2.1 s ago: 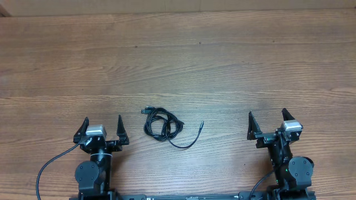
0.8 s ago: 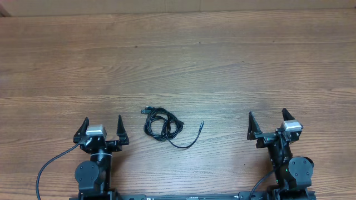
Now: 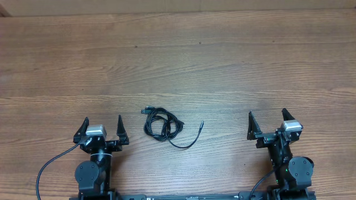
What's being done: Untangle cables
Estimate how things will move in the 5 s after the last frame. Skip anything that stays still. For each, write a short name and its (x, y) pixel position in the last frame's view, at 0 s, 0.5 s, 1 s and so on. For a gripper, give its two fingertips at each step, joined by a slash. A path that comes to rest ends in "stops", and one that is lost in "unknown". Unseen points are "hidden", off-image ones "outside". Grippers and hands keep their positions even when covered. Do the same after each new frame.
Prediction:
robot's left gripper: (89, 118)/(119, 116) (90, 118)/(120, 116) (91, 118)/(121, 116) (98, 121)/(126, 120) (97, 128)/(126, 128) (105, 129)/(134, 130) (111, 130)/(139, 128) (129, 132)/(155, 130) (125, 136)/(151, 132) (131, 129)/(157, 128) (130, 126)/(156, 126)

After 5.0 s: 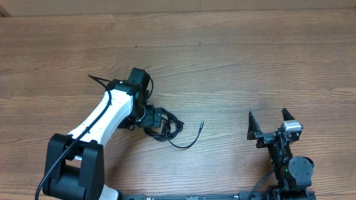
tangled black cable bundle: (166, 125) (166, 125) (165, 125) (166, 121) (169, 119) (173, 117) (177, 115) (181, 108) (193, 116) (196, 112) (202, 108)
robot's left gripper: (131, 126)/(157, 125) (131, 130)/(156, 130) (140, 126)/(149, 125) (149, 119)/(150, 119) (161, 82)/(161, 82) (169, 102)/(169, 102) (169, 100)/(169, 100) (170, 94)/(170, 94) (188, 102)/(188, 102) (187, 96)/(187, 97) (194, 97)/(194, 97)
robot's right gripper: (252, 113)/(282, 109) (252, 113)/(282, 109) (252, 113)/(282, 109) (252, 113)/(282, 109) (252, 113)/(282, 109) (252, 113)/(282, 109) (244, 128)/(266, 118) (232, 135)/(245, 115) (227, 105)/(230, 105) (219, 108)/(225, 107) (216, 113)/(220, 111)

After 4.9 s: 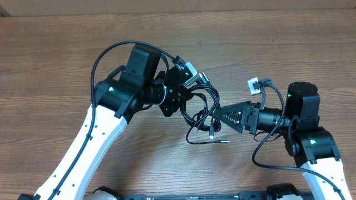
tangled black cable bundle: (201, 109) (205, 107) (207, 103) (207, 100) (206, 97) (204, 94) (197, 92) (192, 94) (194, 96) (198, 98) (206, 108)
robot's left gripper: (191, 96)/(191, 96) (196, 98)/(196, 98) (200, 86)/(200, 86) (200, 81)/(201, 81) (195, 77)/(196, 77) (189, 84)/(189, 84) (183, 82)/(183, 82) (179, 77)/(180, 78) (184, 78)/(184, 78) (191, 82)/(191, 82) (206, 94)/(206, 94)
robot's right gripper: (216, 114)/(221, 110) (218, 112)/(218, 111) (218, 114)/(218, 114) (219, 112)/(219, 112) (219, 112)/(219, 112) (216, 114)/(223, 111) (214, 114)/(225, 110) (216, 108)/(227, 106) (216, 104)/(227, 103) (215, 98)/(228, 97) (217, 93)/(234, 95)

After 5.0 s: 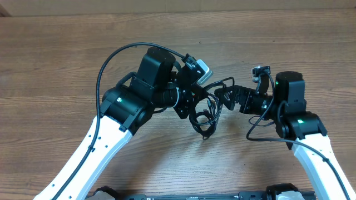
tangled black cable bundle: (206, 108) (196, 107) (191, 102) (190, 99) (193, 98) (201, 99) (203, 102) (203, 109) (203, 108) (202, 106) (200, 106)
robot's left gripper: (206, 94)/(206, 94) (196, 98)/(196, 98) (187, 91)/(187, 91) (182, 86)/(182, 86) (183, 87)/(183, 87) (198, 87)/(198, 87) (198, 88)/(203, 83) (191, 89)/(206, 79) (185, 96)/(194, 93) (179, 101)/(199, 95) (186, 98)/(203, 92)
robot's right gripper: (217, 93)/(234, 95) (236, 98)/(260, 106) (221, 102)/(242, 107) (214, 101)/(231, 90) (213, 116)/(222, 91) (213, 113)/(221, 91) (220, 98)/(220, 97) (220, 97)/(221, 97) (221, 96)/(221, 96) (220, 92)/(220, 92) (218, 94)/(218, 94)

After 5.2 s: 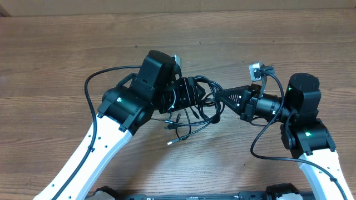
tangled black cable bundle: (200, 107) (200, 107) (200, 107) (202, 107) (202, 109) (199, 112) (196, 112) (193, 112) (191, 113) (190, 112) (193, 110)
robot's left gripper: (189, 98)/(204, 92) (196, 94)/(197, 94) (197, 94)/(197, 94) (197, 94)/(197, 94) (196, 96)/(196, 96) (193, 100)/(193, 100) (190, 100)/(190, 100) (187, 99)/(187, 99) (185, 101)/(186, 101) (185, 100)/(186, 100) (184, 98)/(184, 98)
robot's right gripper: (218, 94)/(218, 94) (217, 95)/(218, 95) (218, 95)/(218, 95) (216, 97)/(219, 93) (214, 100)/(220, 91) (213, 101)/(221, 90) (212, 100)/(220, 90) (212, 99)/(220, 89) (212, 99)/(221, 89) (212, 99)/(221, 89) (213, 96)/(222, 86)

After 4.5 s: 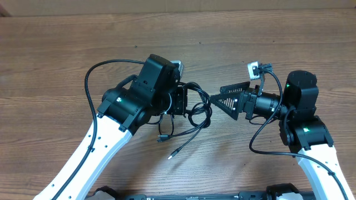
tangled black cable bundle: (190, 112) (193, 110) (197, 108) (201, 107) (206, 110) (206, 110) (201, 110) (195, 112) (205, 113) (207, 112) (200, 111)
robot's left gripper: (185, 100)/(186, 100) (184, 98)/(184, 98) (192, 96)/(192, 96) (194, 94)/(194, 94) (203, 96)/(204, 96) (201, 97)/(202, 97) (188, 97)/(189, 97) (185, 98)/(186, 98) (198, 100)/(198, 100) (199, 99)/(200, 99) (188, 99)/(188, 98)
robot's right gripper: (212, 99)/(221, 89) (213, 96)/(222, 87) (214, 97)/(222, 85) (215, 98)/(221, 87) (217, 94)/(220, 88) (219, 90)/(219, 90) (220, 87)/(220, 87) (216, 90)/(227, 81) (218, 94)/(221, 89) (219, 93)/(219, 93) (229, 86)/(229, 86)

